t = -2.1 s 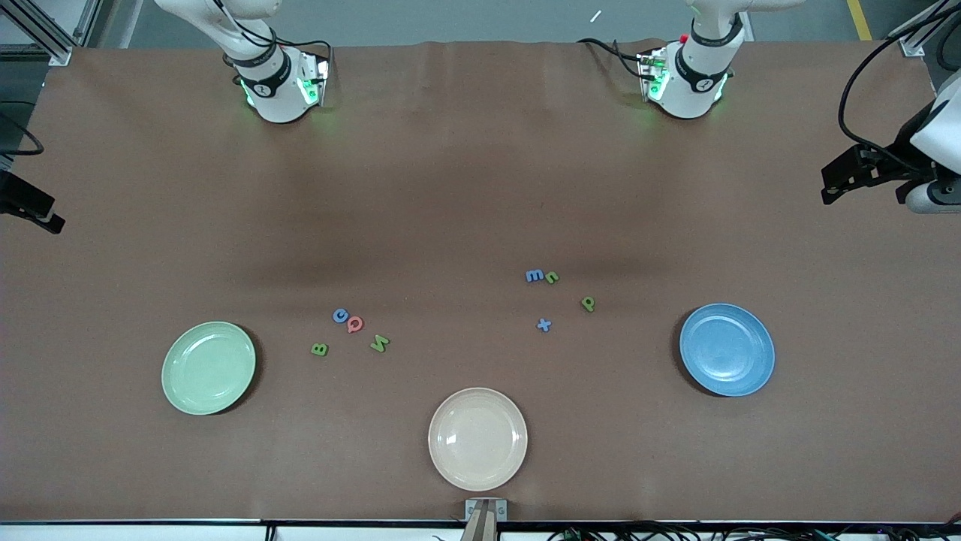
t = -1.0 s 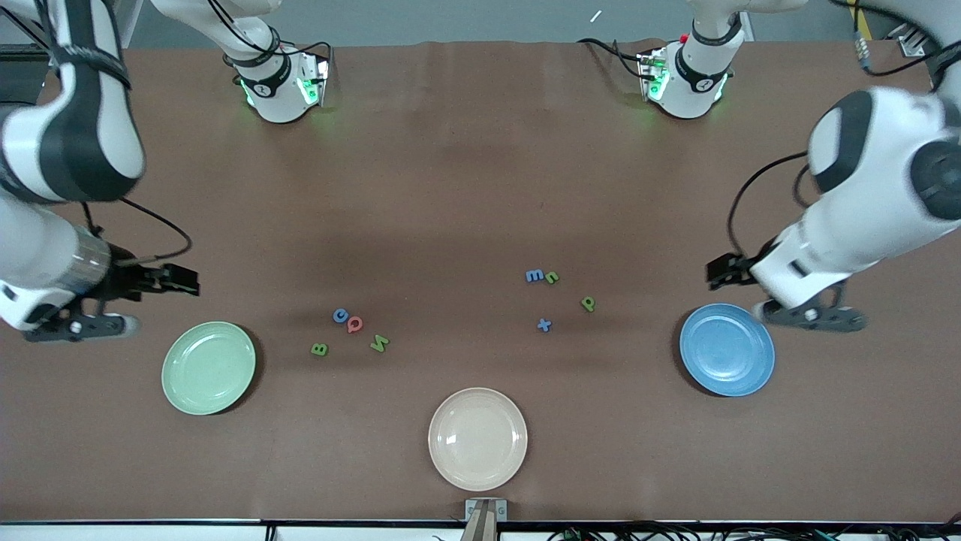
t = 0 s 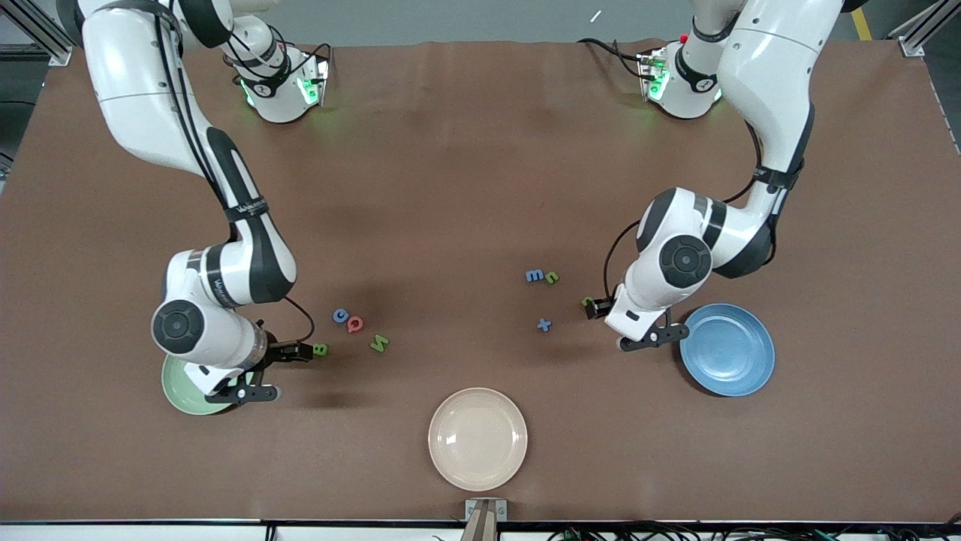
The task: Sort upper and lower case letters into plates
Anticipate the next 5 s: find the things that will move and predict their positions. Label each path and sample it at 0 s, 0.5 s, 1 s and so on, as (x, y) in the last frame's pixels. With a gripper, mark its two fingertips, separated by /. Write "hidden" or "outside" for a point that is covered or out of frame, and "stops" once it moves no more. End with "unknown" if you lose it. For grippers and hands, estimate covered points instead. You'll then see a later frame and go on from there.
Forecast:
green letter B: (318, 350) hidden hidden hidden hidden hidden hidden (216, 373) hidden (216, 373) (216, 373)
green letter p: (587, 304) hidden hidden hidden hidden hidden hidden hidden hidden (719, 341) (719, 341)
robot's left gripper: (599, 312)/(635, 302) (585, 307)/(609, 292) (585, 304)/(606, 289) (585, 304)/(603, 290) (589, 302)/(597, 296) (612, 321)/(621, 315) (704, 337)/(716, 333) (718, 341)/(749, 336) (639, 347)/(679, 340) (565, 341)/(593, 319) (538, 337)/(557, 313)
robot's right gripper: (263, 359)/(305, 357) (286, 353)/(326, 351) (302, 351)/(340, 349) (311, 352)/(334, 350) (313, 352)/(328, 352) (246, 380)/(263, 377) (194, 379)/(211, 374) (209, 370)/(244, 361) (274, 346)/(307, 340) (304, 327)/(337, 319) (319, 317)/(351, 309)

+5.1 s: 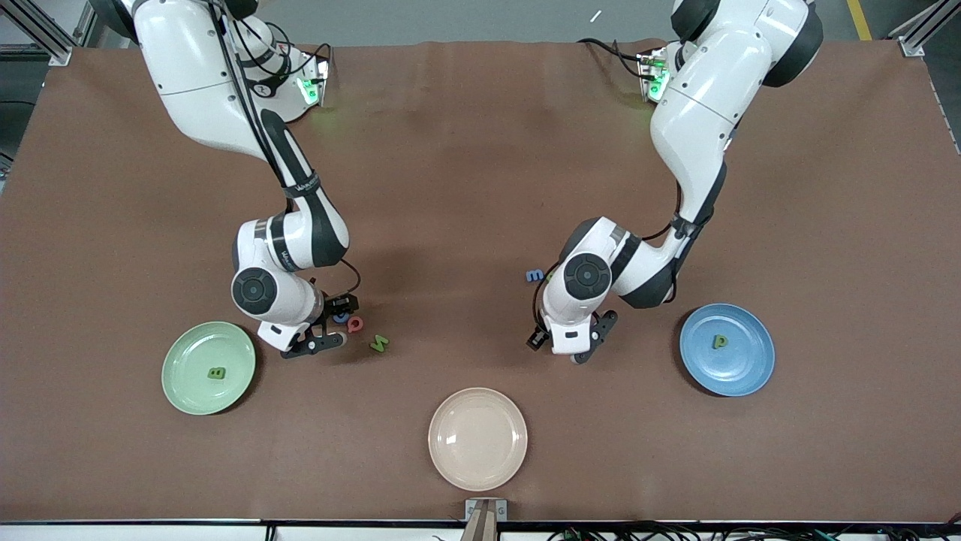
blue letter G: (339, 316) (339, 316) (339, 316) (296, 331) (253, 346) (219, 358) (227, 361) (234, 364) stops
robot's left gripper: (540, 337)/(557, 314) (540, 334)/(555, 313) (544, 327)/(551, 318) (594, 331)/(602, 323) (686, 340)/(697, 335) (706, 338)/(725, 333) (673, 339)/(714, 327) (605, 317)/(641, 302) (554, 295)/(583, 279) (547, 284)/(570, 271) (548, 278)/(569, 266)
robot's right gripper: (318, 317)/(351, 309) (323, 318)/(353, 310) (327, 317)/(354, 310) (333, 316)/(346, 312) (274, 343)/(289, 340) (211, 361)/(227, 357) (214, 366)/(243, 358) (288, 353)/(316, 351) (329, 331)/(358, 331) (339, 322)/(368, 324) (350, 323)/(364, 324)

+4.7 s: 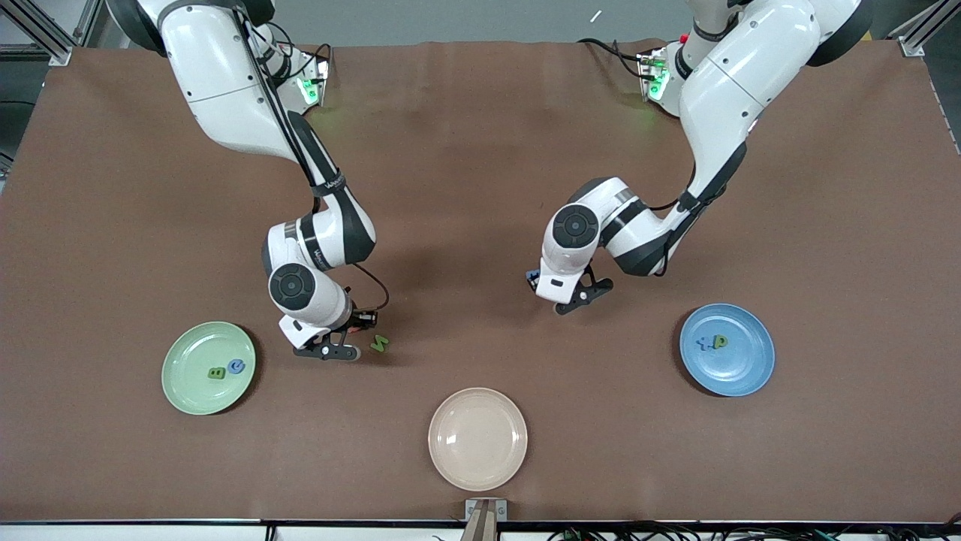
red letter Q: (354, 323) (341, 332) (235, 365) (186, 359) hidden hidden (198, 349) stops
robot's left gripper: (547, 283)/(570, 270) (549, 276)/(569, 265) (552, 275)/(561, 270) (595, 310)/(605, 304) (694, 326)/(705, 322) (721, 333)/(742, 329) (679, 330)/(723, 324) (565, 287)/(604, 278) (527, 276)/(557, 267) (525, 278)/(551, 269) (528, 277)/(545, 270)
robot's right gripper: (345, 322)/(367, 324) (335, 329)/(350, 330) (223, 367)/(240, 364) (169, 362)/(193, 356) (203, 369)/(241, 361) (300, 352)/(334, 356) (349, 348)/(379, 358) (367, 343)/(396, 354) (376, 344)/(389, 349) (310, 355)/(326, 357) (189, 375)/(205, 373)

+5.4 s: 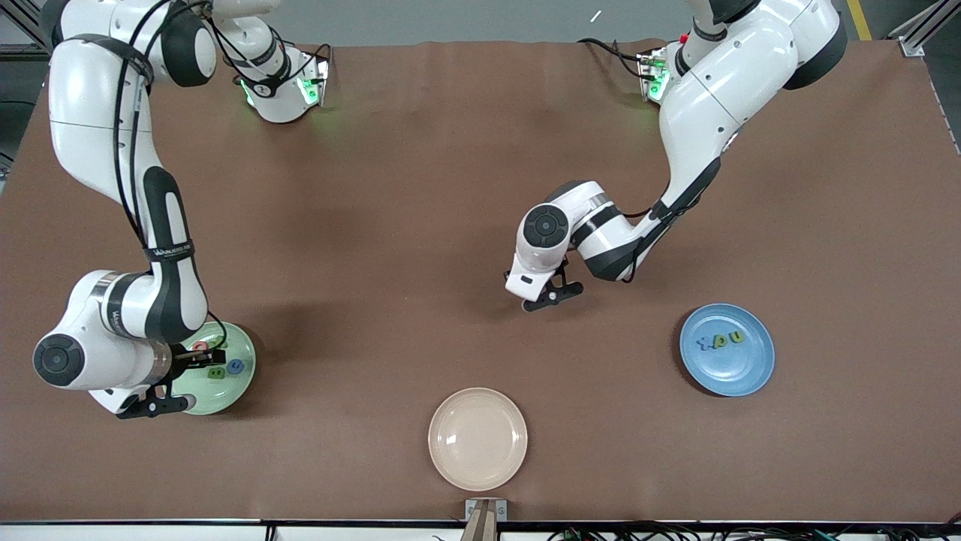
robot's left gripper: (529, 277)/(544, 272) (556, 304)/(571, 297) (620, 332)/(636, 326) (664, 339)/(682, 335) (686, 338)/(705, 335) (683, 334)/(701, 331) (681, 333)/(699, 330) (688, 327)/(706, 325) (710, 331)/(733, 329) (728, 349)/(778, 347) (759, 309)/(815, 299)
robot's right gripper: (189, 365)/(222, 360) (143, 386)/(192, 378) (77, 327)/(134, 319) (73, 257)/(133, 252) (68, 235)/(129, 230) (67, 235)/(130, 230) (42, 225)/(110, 221) outside/(73, 201) (16, 214)/(87, 210) (37, 202)/(101, 200) (30, 207)/(96, 204)

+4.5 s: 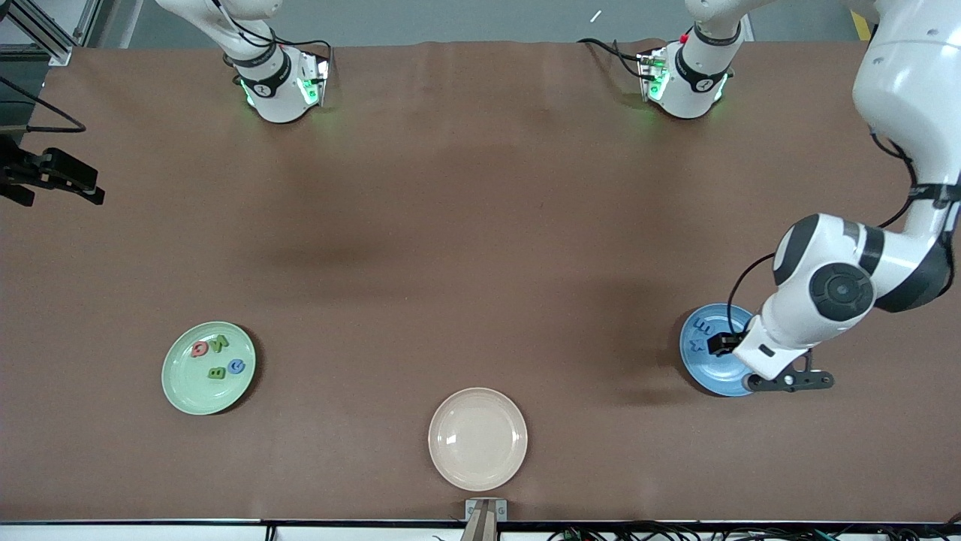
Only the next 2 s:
robot's left gripper: (724, 349)/(772, 346) (756, 314)/(811, 305) (779, 257)/(843, 249) (807, 214)/(871, 208) (793, 196)/(857, 190)

